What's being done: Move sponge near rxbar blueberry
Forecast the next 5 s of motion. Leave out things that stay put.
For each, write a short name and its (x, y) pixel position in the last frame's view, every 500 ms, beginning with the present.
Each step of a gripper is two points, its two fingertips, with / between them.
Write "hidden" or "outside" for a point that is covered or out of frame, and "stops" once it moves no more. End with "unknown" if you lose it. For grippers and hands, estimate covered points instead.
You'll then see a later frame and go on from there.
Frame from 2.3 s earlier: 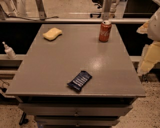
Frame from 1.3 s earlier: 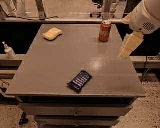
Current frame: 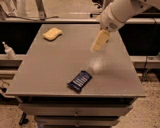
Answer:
yellow sponge: (52, 34) (52, 34) (52, 34) (52, 34) (52, 34) (52, 34) (52, 34) (52, 34) (52, 34) (53, 34) (55, 32)
robot gripper: (92, 51)/(96, 19) (83, 47)/(89, 19) (73, 43)/(82, 20) (64, 40)/(75, 20) (58, 40)/(69, 22) (53, 40)/(64, 23) (49, 41)/(60, 25) (48, 41)/(57, 26) (47, 40)/(54, 28) (48, 38)/(52, 29) (51, 36)/(54, 28)

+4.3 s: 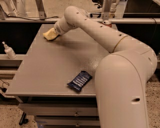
yellow sponge: (52, 34) (54, 33) (56, 31) (58, 30) (58, 29) (60, 30) (61, 31) (63, 33) (66, 36) (72, 40) (81, 46)
robot gripper: (48, 39)/(51, 30) (50, 37)/(54, 29) (53, 35)/(56, 27) (54, 34)/(58, 26) (55, 33)/(58, 25) (57, 34)/(60, 26) (59, 35)/(61, 27) (62, 37)/(64, 29) (66, 40)/(67, 31) (71, 44)/(73, 34) (81, 50)/(82, 39)

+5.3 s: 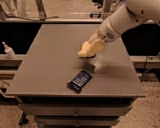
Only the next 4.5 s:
yellow sponge: (88, 50) (94, 57) (99, 63) (101, 68) (102, 70) stops
robot gripper: (88, 55)/(88, 42) (95, 63)/(95, 49) (99, 69)/(99, 55) (102, 73)/(100, 59) (103, 75)/(100, 62) (103, 76)/(100, 61) (103, 80)/(101, 58) (106, 81)/(103, 52) (106, 77)/(104, 47) (111, 59)/(109, 25)

